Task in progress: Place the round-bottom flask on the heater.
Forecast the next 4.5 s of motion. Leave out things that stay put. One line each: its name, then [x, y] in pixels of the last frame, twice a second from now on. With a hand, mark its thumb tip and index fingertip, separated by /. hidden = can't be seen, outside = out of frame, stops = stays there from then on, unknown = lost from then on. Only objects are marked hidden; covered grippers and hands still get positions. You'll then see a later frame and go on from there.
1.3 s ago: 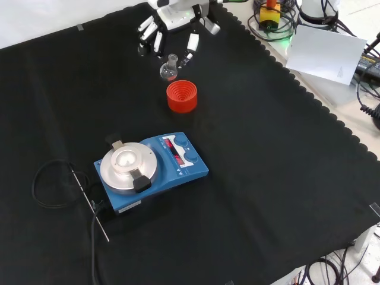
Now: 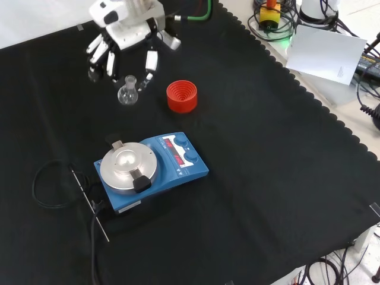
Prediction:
clear glass round-bottom flask: [128, 92] [128, 116] [127, 137] [126, 147] [126, 152] [126, 152] [126, 151] [126, 153] stops
white five-fingered robot hand: [140, 89]/[118, 84] [139, 112]/[118, 111] [139, 132]/[116, 133] [138, 141]/[116, 142] [138, 145]/[116, 147] [138, 145]/[116, 146] [138, 144]/[117, 146] [137, 143]/[111, 146] [136, 142]/[105, 145] [135, 141]/[100, 145]

